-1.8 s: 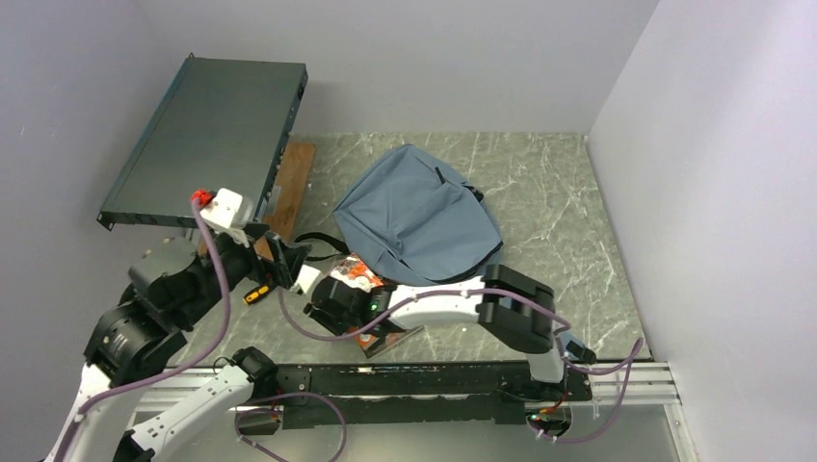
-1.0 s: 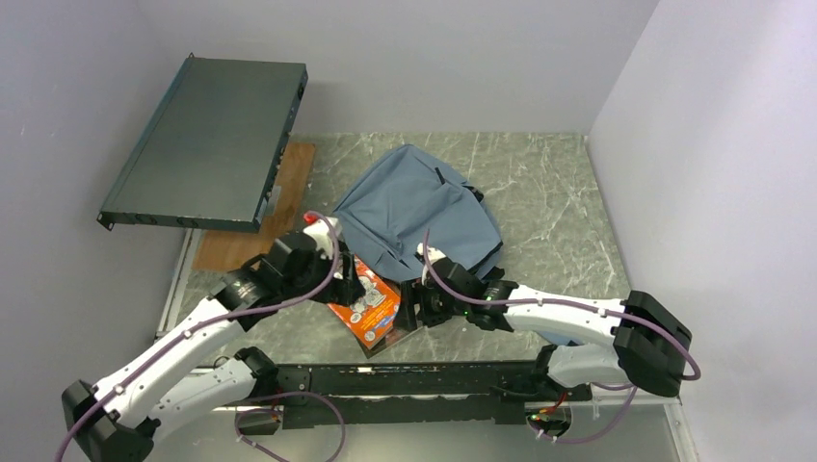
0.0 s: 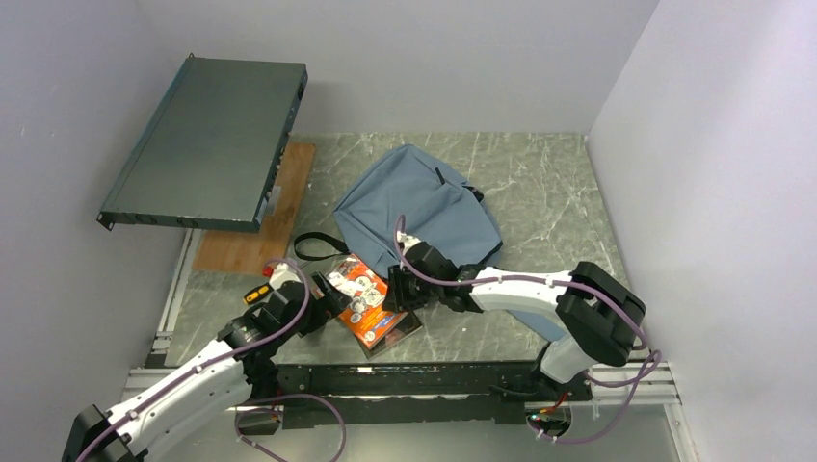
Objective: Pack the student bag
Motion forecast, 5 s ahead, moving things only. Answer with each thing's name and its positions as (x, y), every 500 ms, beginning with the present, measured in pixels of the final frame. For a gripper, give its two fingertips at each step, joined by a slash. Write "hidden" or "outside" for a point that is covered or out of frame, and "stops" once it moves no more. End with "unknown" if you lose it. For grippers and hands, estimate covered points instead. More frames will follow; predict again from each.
orange book: (365, 302) (365, 301) (366, 296) (367, 292) (367, 289) (366, 288) (364, 286) (393, 260) (433, 225) (497, 181) (544, 229)
robot's left gripper: (323, 316)/(349, 299) (333, 311)/(355, 293) (333, 305)/(352, 288) (340, 290)/(351, 279) (341, 286)/(350, 278) (348, 286)/(350, 284) (344, 282)/(348, 278) (344, 291)/(348, 285) (347, 288)/(365, 258) (389, 232)/(408, 238) (450, 241)/(477, 263)
robot's right gripper: (383, 307)/(390, 304) (383, 306)/(389, 304) (378, 305)/(383, 304) (377, 303)/(382, 302) (374, 304)/(380, 302) (370, 307)/(380, 302) (356, 345)/(377, 309) (366, 318)/(380, 301) (389, 293)/(396, 286) (502, 213)/(512, 213) (547, 241)/(556, 244)

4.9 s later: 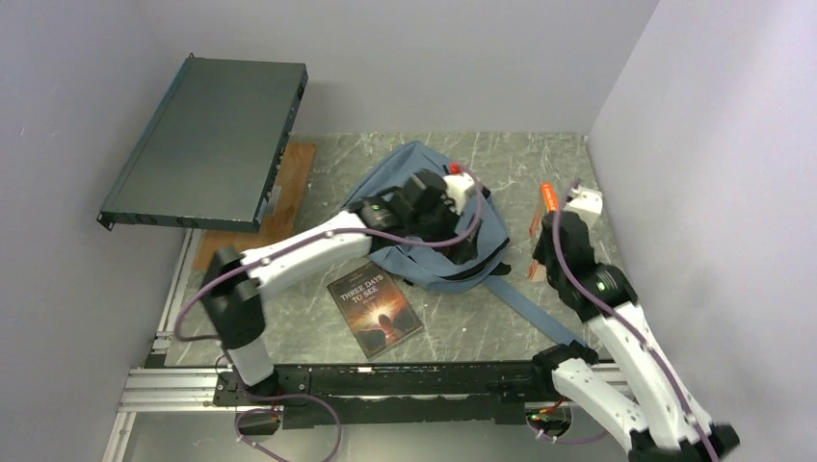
orange book: (544, 228) (544, 237) (510, 247) (475, 257) (451, 257) (435, 243) (436, 245) hidden hidden hidden hidden
robot's left gripper: (449, 235)/(476, 255) (450, 243)/(476, 266) (453, 241)/(453, 241) (428, 213)/(428, 213) (435, 223)/(435, 223) (440, 229)/(440, 229) (441, 233)/(441, 233) (444, 236)/(444, 236) (443, 237)/(443, 237) (424, 240)/(450, 259) (373, 268)/(400, 289)
robot's right gripper: (547, 238)/(556, 241) (547, 249)/(556, 252) (531, 262)/(540, 264) (497, 271)/(504, 274) (458, 250)/(461, 255) (440, 232)/(445, 239) (447, 245)/(462, 258) (441, 234)/(441, 234) (451, 232)/(463, 240) (495, 238)/(511, 245) (405, 245)/(433, 234)

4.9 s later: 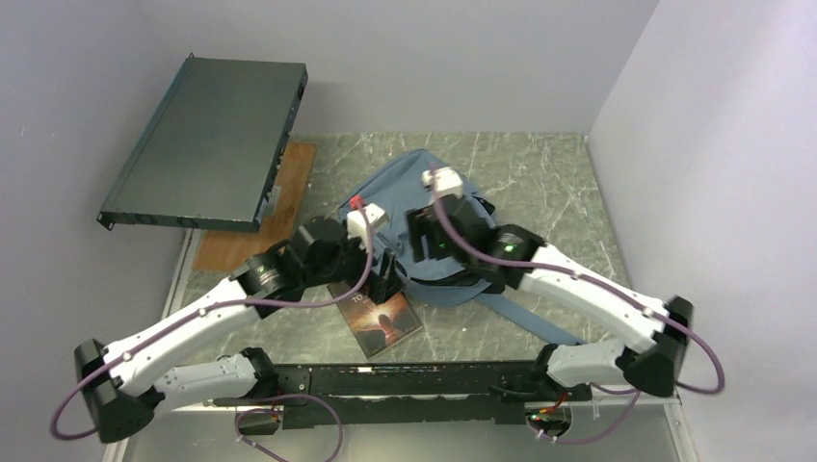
robot's left gripper: (378, 262)/(405, 284) (336, 316)/(366, 321) (334, 328)/(363, 321) (342, 323)/(366, 309) (340, 323)/(364, 305) (342, 323)/(366, 304) (338, 321)/(365, 306) (335, 316)/(363, 301) (337, 307)/(364, 293) (341, 301)/(356, 293) (337, 307)/(350, 300)
robot's right gripper: (413, 239)/(442, 230) (363, 291)/(382, 278) (378, 314)/(400, 306) (387, 309)/(405, 303) (390, 307)/(412, 297) (391, 305)/(402, 300) (385, 304)/(395, 299) stops

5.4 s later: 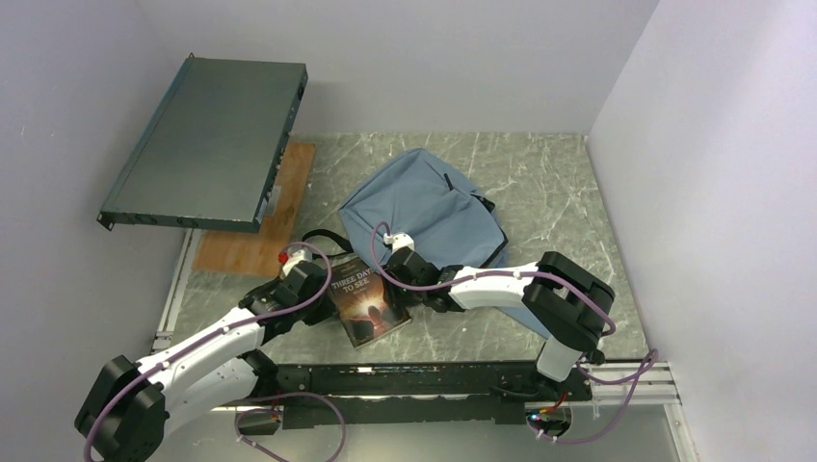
robot's left gripper: (338, 309)/(338, 309) (340, 305)/(340, 305) (330, 311)/(357, 295) (333, 321)/(357, 306) (350, 314)/(370, 304) (361, 303)/(379, 295) (337, 305)/(361, 292) (330, 318)/(355, 302) (341, 329)/(362, 304) (343, 331)/(364, 305) (355, 332)/(371, 307)
robot's right gripper: (384, 299)/(394, 295) (385, 311)/(403, 300) (386, 314)/(402, 305) (385, 308)/(394, 303) (373, 300)/(381, 298) (364, 308)/(384, 298) (379, 319)/(398, 308) (397, 303)/(409, 296) (399, 302)/(417, 294) (398, 302)/(417, 294) (395, 297)/(404, 294)

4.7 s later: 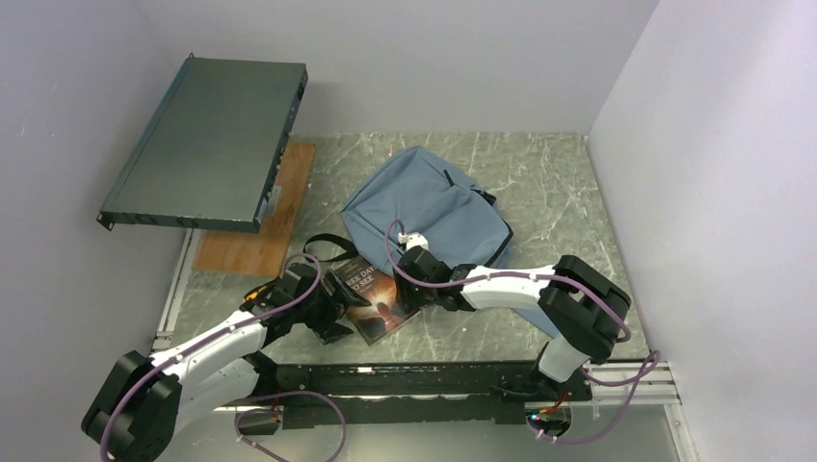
dark book titled Three Days to See: (371, 300) (370, 297) (361, 292) (365, 282) (362, 275) (356, 284) (348, 268) (378, 265) (386, 285) (423, 284) (492, 257)
robot's left gripper: (350, 331)/(368, 305) (356, 329)/(371, 309) (347, 320)/(356, 311) (351, 298)/(357, 291) (356, 287)/(361, 280) (347, 305)/(353, 298) (340, 288)/(341, 288) (359, 283)/(359, 284) (363, 299)/(363, 300) (368, 304)/(368, 305) (365, 275)/(372, 284)
robot's right gripper: (398, 300)/(408, 296) (392, 293)/(400, 291) (388, 293)/(397, 290) (385, 297)/(394, 294) (381, 301)/(390, 299) (383, 308)/(392, 305) (378, 309)/(400, 290) (396, 257)/(411, 234) (412, 258)/(431, 235) (412, 285)/(416, 266) (423, 276)/(423, 275)

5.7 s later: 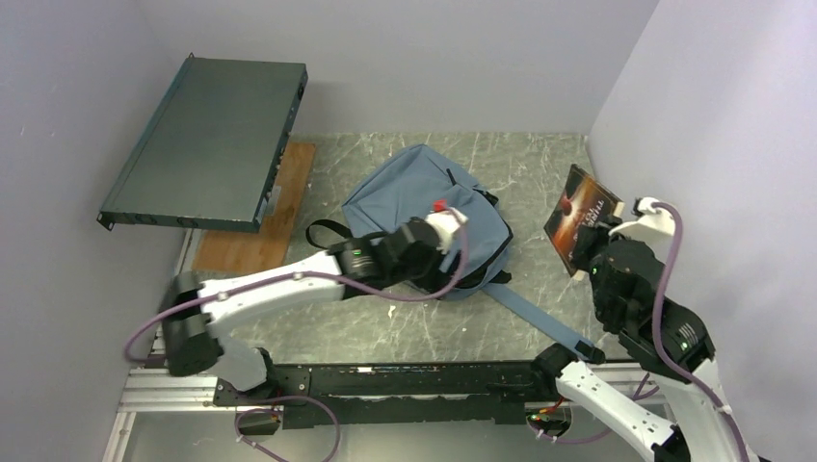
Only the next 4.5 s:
dark book titled Three Days to See: (583, 221) (603, 241) (589, 251) (547, 265) (482, 265) (468, 262) (455, 262) (447, 262) hidden hidden
robot's left gripper: (425, 256)/(453, 278) (465, 240)/(494, 264) (461, 245)/(474, 255) (446, 226)/(446, 226) (442, 225)/(442, 225) (438, 232)/(438, 232) (439, 233)/(439, 233) (438, 236)/(438, 236) (435, 238)/(435, 238) (425, 244)/(425, 244)
robot's right gripper: (584, 226)/(587, 227) (606, 247)/(609, 248) (595, 257)/(598, 258) (550, 272)/(552, 274) (492, 270)/(493, 271) (483, 247)/(484, 249) (444, 250)/(447, 255) (435, 261)/(452, 270) (433, 253)/(434, 253) (414, 247)/(436, 258)

